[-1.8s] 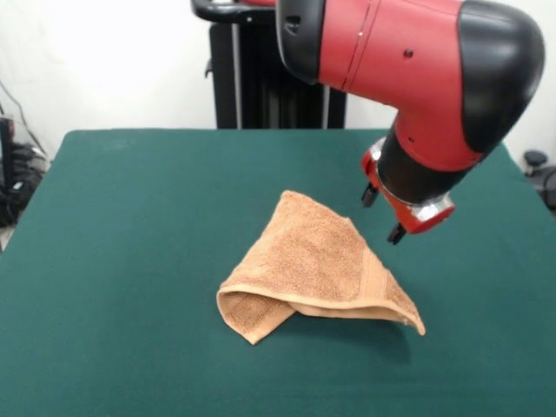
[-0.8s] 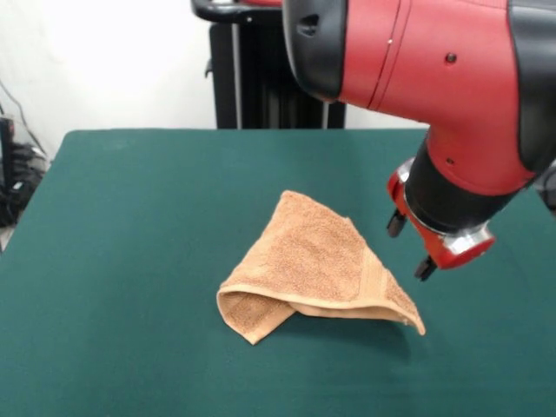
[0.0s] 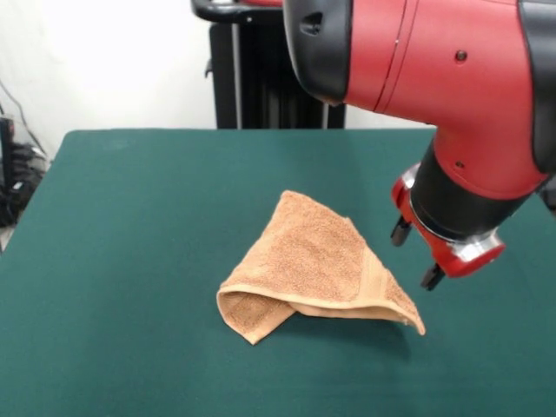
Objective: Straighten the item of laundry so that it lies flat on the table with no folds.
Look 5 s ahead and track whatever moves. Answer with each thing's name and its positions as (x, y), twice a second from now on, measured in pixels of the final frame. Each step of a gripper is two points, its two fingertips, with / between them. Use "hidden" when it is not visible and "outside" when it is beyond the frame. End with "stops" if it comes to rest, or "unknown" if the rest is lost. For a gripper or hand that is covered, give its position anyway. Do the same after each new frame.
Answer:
gripper: (423, 285)/(401, 253) (438, 293)/(414, 261) (445, 295)/(420, 263) (440, 301)/(415, 268) (426, 308)/(401, 274) (427, 313)/(405, 277) (420, 306)/(405, 268) (429, 285)/(423, 246) (434, 296)/(429, 258) (431, 303)/(426, 265) (423, 304)/(419, 266)

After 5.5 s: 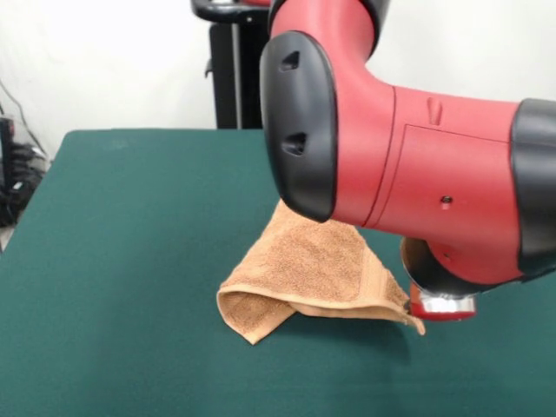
gripper: (408, 306)/(405, 268) (396, 307)/(394, 269) (398, 310)/(396, 271) (406, 315)/(404, 276) (404, 327)/(401, 289) (404, 328)/(401, 290) (400, 326)/(398, 288) (368, 308)/(369, 269) (346, 305)/(349, 266) (347, 305)/(349, 266) (347, 317)/(349, 278)

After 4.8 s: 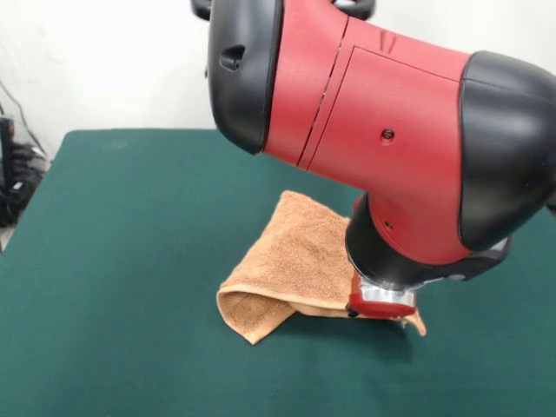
gripper: (347, 307)/(350, 269) (347, 333)/(348, 294) (352, 338)/(353, 300) (359, 330)/(360, 293) (365, 320)/(366, 285) (361, 317)/(362, 281) (361, 316)/(362, 280) (361, 316)/(361, 280) (371, 316)/(370, 280) (371, 316)/(370, 281) (368, 300)/(368, 296)

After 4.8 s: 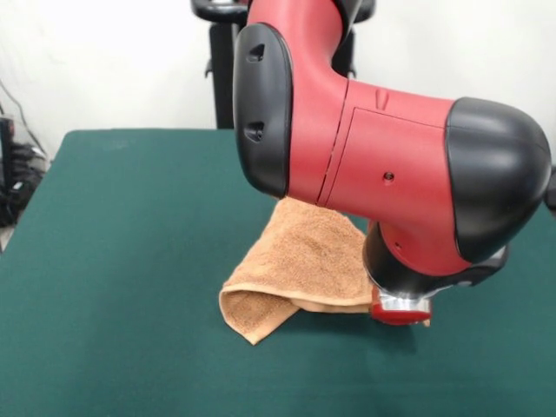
orange towel: (315, 268) (311, 267) (314, 267) (313, 267) (306, 270) (301, 269) (299, 265) (297, 262) (295, 259) stops
gripper: (370, 312)/(369, 285) (363, 297)/(363, 297) (365, 297)/(365, 297) (369, 295)/(369, 295) (349, 311)/(349, 311) (333, 315)/(333, 315) (340, 286)/(340, 286) (339, 276)/(339, 276) (325, 271)/(326, 243) (331, 263)/(332, 235) (324, 260)/(325, 232)

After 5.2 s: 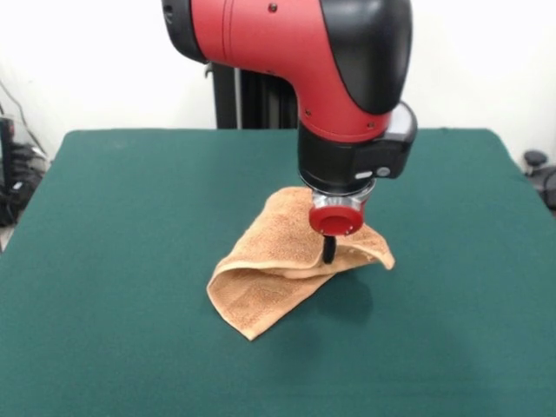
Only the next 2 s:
orange towel: (295, 256) (292, 255) (285, 255) (276, 256) (273, 257)
gripper: (325, 258)/(325, 231) (323, 251)/(323, 224) (313, 249)/(314, 222) (293, 247)/(295, 220) (249, 239)/(252, 213)

